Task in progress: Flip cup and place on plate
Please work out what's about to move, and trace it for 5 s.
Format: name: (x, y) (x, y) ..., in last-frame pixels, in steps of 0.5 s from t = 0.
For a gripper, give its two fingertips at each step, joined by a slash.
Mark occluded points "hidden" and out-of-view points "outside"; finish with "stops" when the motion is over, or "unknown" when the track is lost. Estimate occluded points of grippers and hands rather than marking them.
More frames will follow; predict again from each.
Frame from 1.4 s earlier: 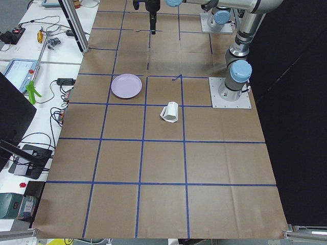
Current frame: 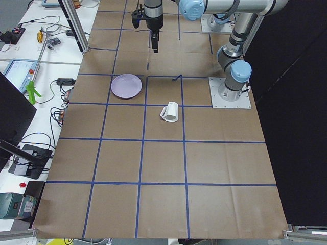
white faceted cup: (170, 112) (170, 112) (170, 112) (170, 112) (170, 112) (170, 112) (170, 112) (170, 112) (169, 110) (169, 107) (166, 97)
black two-finger gripper: (156, 53)/(156, 50) (162, 79)/(162, 76) (168, 106)/(168, 102) (170, 111)/(170, 107) (171, 114)/(171, 109) (171, 117)/(172, 111) (171, 115)/(171, 110) (170, 112)/(170, 108) (170, 110)/(170, 106) (169, 107)/(169, 104) (167, 93)/(167, 90)

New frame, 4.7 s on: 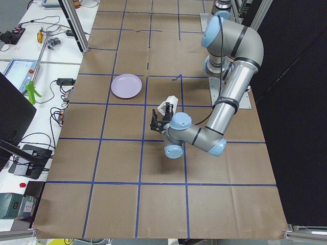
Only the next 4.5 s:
white faceted cup: (169, 106) (161, 86) (149, 63) (138, 57) (131, 63) (126, 70) (121, 77) (123, 78) (124, 80) (125, 80)
black two-finger gripper: (168, 106)/(168, 103) (162, 81)/(162, 78) (149, 55)/(149, 53) (137, 49)/(137, 47) (131, 55)/(131, 53) (126, 62)/(126, 60) (122, 69)/(122, 67) (121, 70)/(121, 68) (121, 71)/(121, 68) (128, 63)/(128, 60)

